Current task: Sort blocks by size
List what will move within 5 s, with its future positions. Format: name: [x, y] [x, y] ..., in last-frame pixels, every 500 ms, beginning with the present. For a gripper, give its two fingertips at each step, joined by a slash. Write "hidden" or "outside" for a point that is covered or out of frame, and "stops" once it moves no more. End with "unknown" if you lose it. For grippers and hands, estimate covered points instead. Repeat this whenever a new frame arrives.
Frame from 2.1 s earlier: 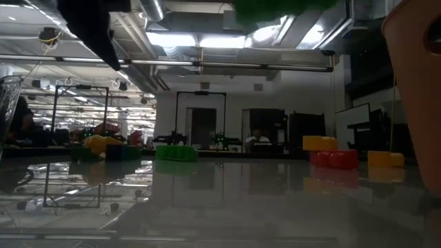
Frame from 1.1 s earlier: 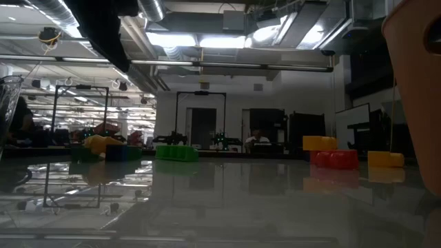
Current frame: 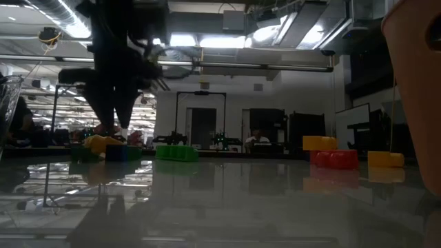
robot's left gripper: [124, 129]/[111, 132] [130, 144]/[120, 148] [128, 146]/[120, 149] [120, 159]/[114, 161] [123, 136]/[120, 136] [107, 78]/[101, 76] outside outside outside outside [61, 14]/[50, 15]
robot's right gripper: outside outside outside outside outside [324, 12]/[316, 21] [288, 48]/[284, 48] [281, 65]/[280, 64] [253, 67]/[257, 68] [183, 97]/[196, 95] [182, 137]/[195, 129]

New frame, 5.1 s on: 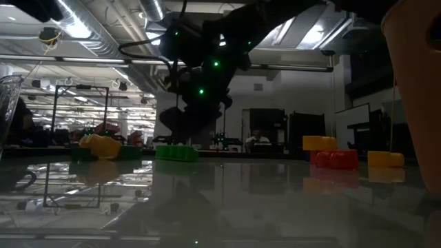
long green block: [176, 153] [177, 149] [177, 145] [176, 139] [169, 127] [193, 59] [241, 0] hidden hidden hidden hidden
robot's left gripper: [61, 20]/[51, 21] [58, 41]/[50, 45] [58, 41]/[49, 45] [58, 41]/[49, 45] [58, 41]/[50, 44] [60, 40]/[52, 43] [129, 43]/[123, 41] [185, 46]/[184, 41] [189, 56]/[189, 51] [202, 65]/[204, 56] [226, 80]/[231, 72]
robot's right gripper: [182, 139]/[195, 132] [179, 146]/[192, 138] [190, 148]/[197, 144] [195, 148]/[196, 147] [193, 138]/[193, 138] [219, 57]/[219, 57] outside outside outside outside outside

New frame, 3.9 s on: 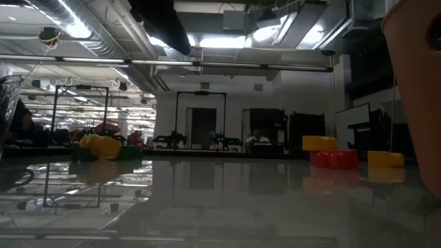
red block: [337, 160] [337, 160] [337, 160] [337, 160] [337, 160] [337, 160] [337, 160] [337, 160] [337, 160] [333, 160] [309, 142]
robot's left gripper: [188, 53]/[188, 49] [193, 68]/[194, 60] [224, 75]/[228, 67] [233, 103]/[238, 97] [225, 109]/[227, 104] [223, 110]/[226, 105] [223, 110]/[226, 105] [223, 110]/[226, 106] [223, 110]/[226, 106] [223, 110]/[226, 106] [214, 95]/[215, 90]
robot's right gripper: outside outside outside outside [339, 70]/[342, 69] [337, 109]/[343, 108] [332, 137]/[339, 137] [333, 150]/[340, 150] [335, 159]/[342, 158] [339, 163]/[343, 163] [310, 148]/[314, 149]

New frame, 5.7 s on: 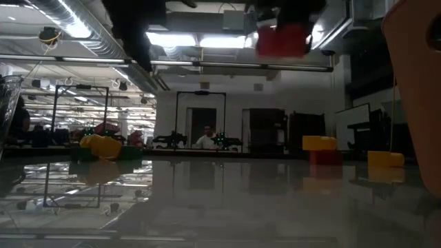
robot's left gripper: [149, 71]/[147, 66] [145, 73]/[143, 68] [145, 73]/[145, 67] [154, 70]/[155, 63] [177, 58]/[179, 50] [187, 74]/[189, 68] stops
robot's right gripper: [283, 30]/[283, 40] outside outside outside [373, 68]/[357, 67] [314, 90]/[317, 86] [300, 101]/[312, 101] [339, 107]/[346, 106] [321, 122]/[329, 123] [335, 134]/[340, 132] [329, 137]/[334, 135]

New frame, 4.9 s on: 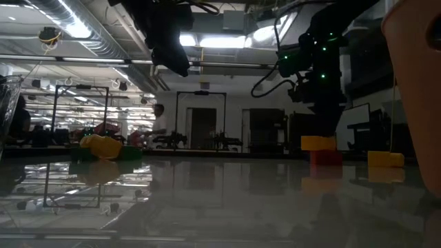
yellow block: [318, 143] [318, 143] [314, 143] [310, 145] [307, 147] [305, 149] [303, 150] [297, 154] stops
robot's left gripper: [186, 75]/[187, 70] [186, 76]/[187, 70] [186, 76]/[187, 70] [186, 76]/[187, 70] [186, 76]/[187, 70] [186, 75]/[187, 70] [199, 83]/[199, 78] [214, 78]/[213, 73] [218, 115]/[216, 113] [224, 117]/[222, 115] [223, 117]/[222, 115]
robot's right gripper: [329, 137]/[334, 135] [328, 137]/[333, 136] [326, 145]/[332, 142] [321, 147]/[325, 146] [322, 148]/[324, 147] [323, 147]/[323, 147] [317, 146]/[319, 147] [308, 144]/[313, 147] [304, 148]/[309, 150] [306, 148]/[309, 149] [306, 152]/[309, 152]

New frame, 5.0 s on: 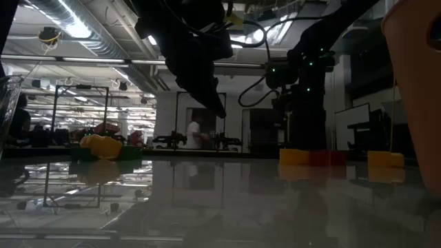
yellow block: [296, 157] [289, 156] [280, 155] [276, 155] [276, 155] [267, 144] [255, 108] [285, 37] hidden hidden hidden
robot's left gripper: [223, 117]/[222, 115] [223, 117]/[222, 115] [223, 117]/[222, 115] [223, 117]/[222, 115] [223, 117]/[222, 115] [221, 116]/[220, 113] [195, 79]/[192, 72] [164, 46]/[161, 36] [173, 39]/[172, 28] outside outside
robot's right gripper: [306, 152]/[309, 152] [301, 159]/[305, 159] [291, 156]/[294, 158] [287, 154]/[291, 157] [288, 154]/[290, 157] [284, 149]/[286, 153] [257, 111]/[258, 119] [299, 38]/[294, 51] outside outside outside

